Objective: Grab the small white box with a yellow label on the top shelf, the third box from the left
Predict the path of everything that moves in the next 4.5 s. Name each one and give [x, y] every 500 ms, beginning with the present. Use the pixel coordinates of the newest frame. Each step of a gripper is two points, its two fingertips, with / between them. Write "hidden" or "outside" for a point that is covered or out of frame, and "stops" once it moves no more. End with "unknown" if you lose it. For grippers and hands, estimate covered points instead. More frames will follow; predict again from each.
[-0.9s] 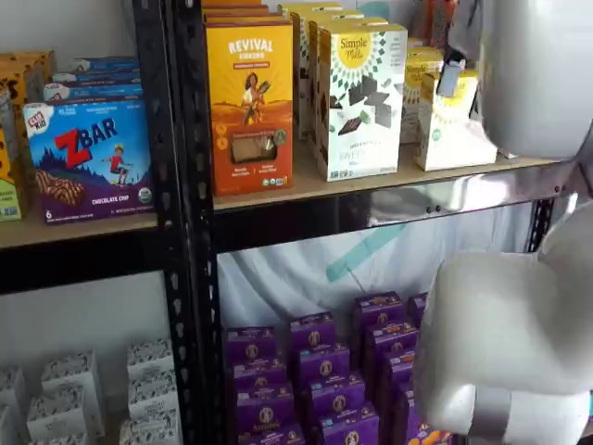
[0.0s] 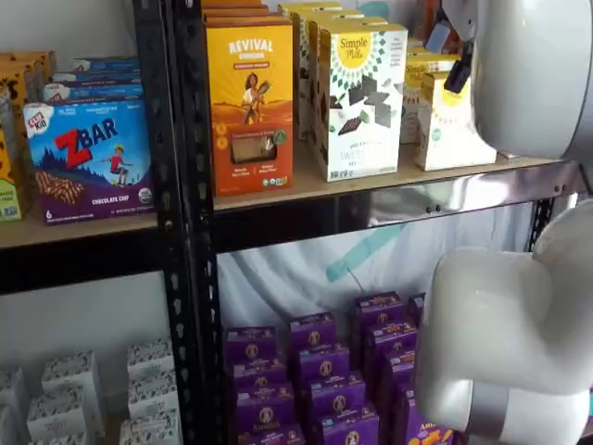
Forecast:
small white box with yellow label: [459, 121] [459, 121] [459, 121] [459, 121] [459, 121] [459, 121] [460, 121] [461, 121] [465, 125] [473, 134]
robot gripper: [434, 51]/[453, 91] [436, 59]/[460, 95] [437, 72]/[463, 103] [439, 78]/[463, 109] [440, 84]/[463, 114] [442, 89]/[462, 117] [446, 95]/[461, 117] [449, 101]/[460, 116] [457, 102]/[467, 116] [465, 105]/[476, 119]

